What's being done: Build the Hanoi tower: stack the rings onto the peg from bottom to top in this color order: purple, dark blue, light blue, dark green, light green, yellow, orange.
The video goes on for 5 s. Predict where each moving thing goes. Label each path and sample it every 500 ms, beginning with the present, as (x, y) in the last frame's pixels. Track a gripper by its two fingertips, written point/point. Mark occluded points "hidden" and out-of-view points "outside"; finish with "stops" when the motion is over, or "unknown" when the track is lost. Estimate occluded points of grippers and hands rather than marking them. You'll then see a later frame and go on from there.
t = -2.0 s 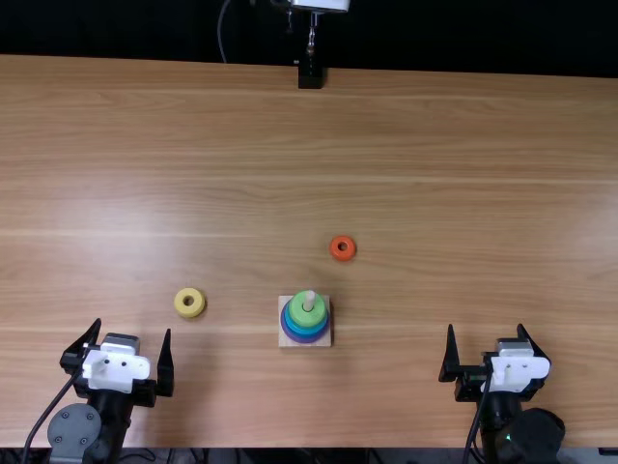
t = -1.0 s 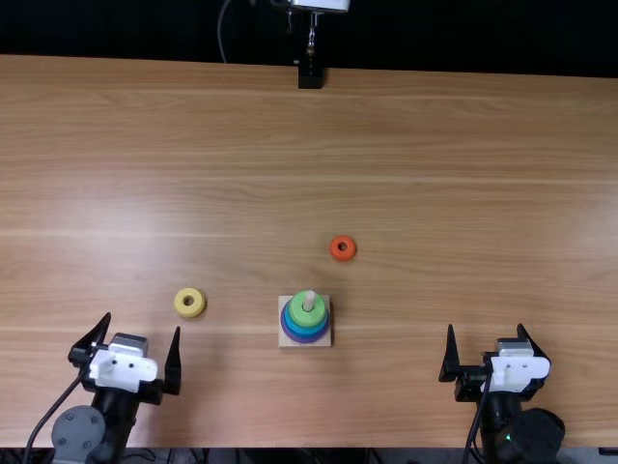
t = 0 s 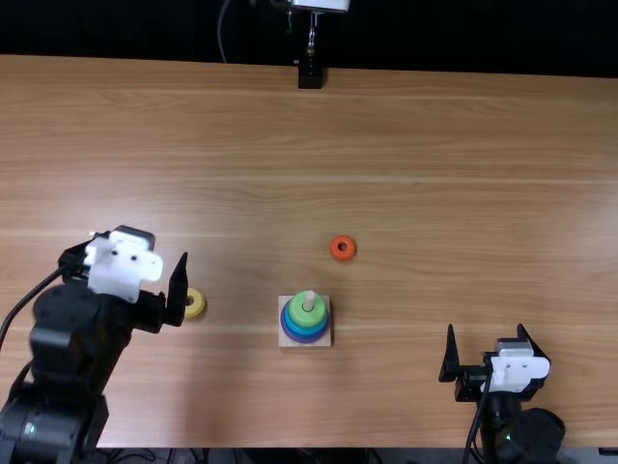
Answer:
robot's left gripper: (112, 236)/(184, 255) (139, 270)/(199, 287) (168, 282)/(222, 300) (169, 292)/(222, 309) (166, 299)/(218, 315) (166, 299)/(217, 315) (174, 301)/(201, 310) (170, 282)/(198, 291) (170, 278)/(200, 290) (221, 269)/(253, 285) (267, 279)/(298, 296)

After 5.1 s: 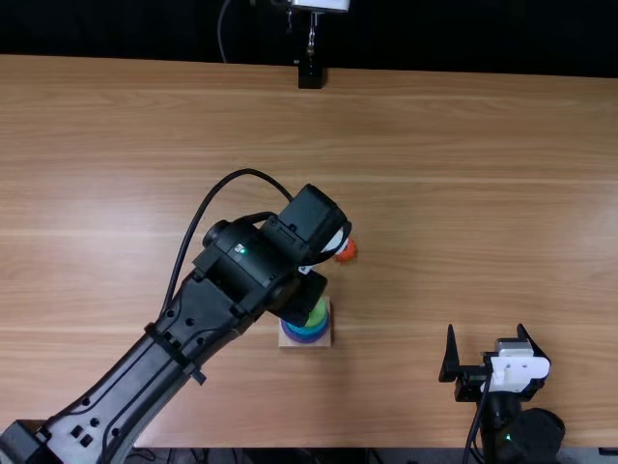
robot's left gripper: (273, 282)/(304, 299) (290, 285)/(321, 301) (292, 285)/(323, 302) (295, 289)/(326, 306) (294, 290)/(325, 307) (288, 288)/(330, 311) (256, 255)/(314, 275) (164, 150)/(235, 156) (77, 229)/(147, 222) (99, 313)/(159, 308) (98, 312)/(161, 313)

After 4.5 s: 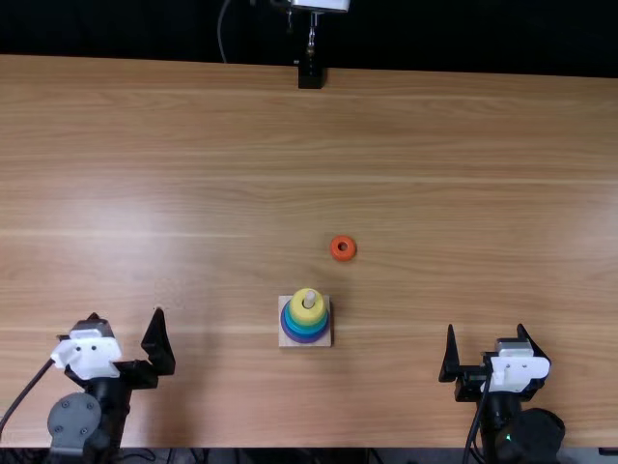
robot's left gripper: (99, 314)/(160, 309) (98, 313)/(161, 313) (99, 324)/(164, 327) stops
robot's right gripper: (451, 326)/(517, 324) (451, 326)/(517, 324) (451, 326)/(517, 324) (451, 326)/(517, 324) (451, 326)/(517, 324) (451, 326)/(517, 324) (460, 321)/(530, 320) (474, 290)/(547, 290) (395, 245)/(459, 225) (360, 219)/(418, 199) (325, 242)/(375, 220)

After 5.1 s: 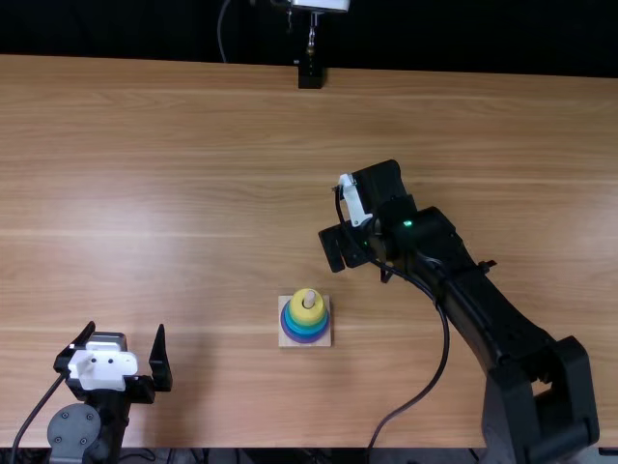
robot's right gripper: (323, 244)/(373, 222) (318, 251)/(367, 230) (319, 254)/(367, 233) (321, 255)/(369, 234) (329, 252)/(355, 240) (327, 251)/(349, 240) (337, 242)/(361, 230) (341, 253)/(366, 240) (329, 286)/(353, 268) (311, 304)/(334, 282) (309, 304)/(331, 282)

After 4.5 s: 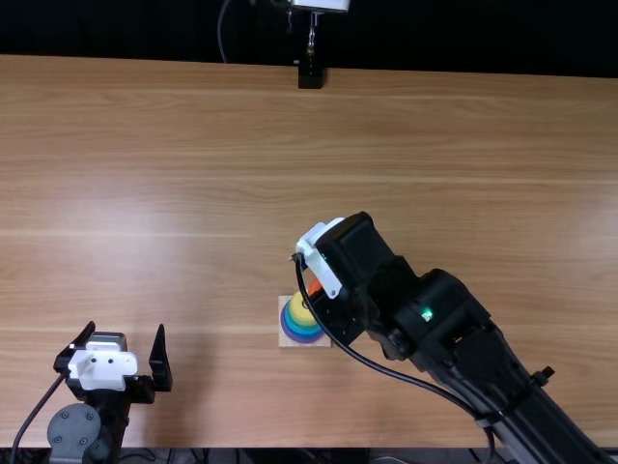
orange ring: (322, 289) (318, 290) (315, 292) (311, 293) (309, 292) (307, 291) (307, 292) (307, 296) (307, 300) hidden (308, 303)
robot's right gripper: (311, 304)/(334, 282) (309, 303)/(332, 281) (304, 307)/(326, 284) (300, 307)/(322, 284) (295, 304)/(317, 282) (295, 305)/(317, 283) (296, 306)/(318, 284) (298, 311)/(320, 288) (294, 315)/(326, 282) (255, 269)/(300, 227) (372, 204)/(442, 176)

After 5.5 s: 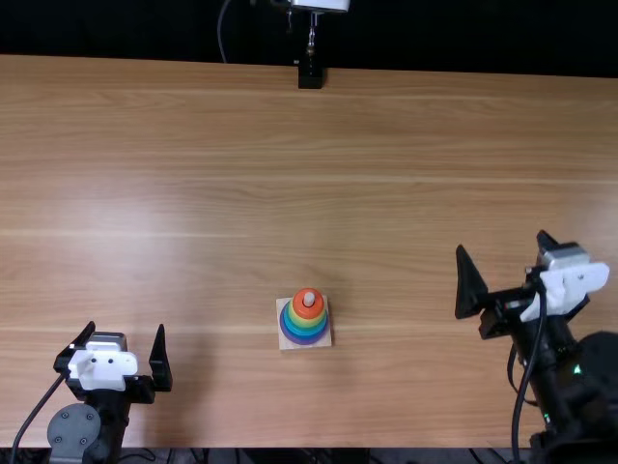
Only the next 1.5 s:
robot's right gripper: (459, 247)/(537, 231) (461, 309)/(533, 303) (453, 317)/(519, 317) (456, 318)/(521, 320)

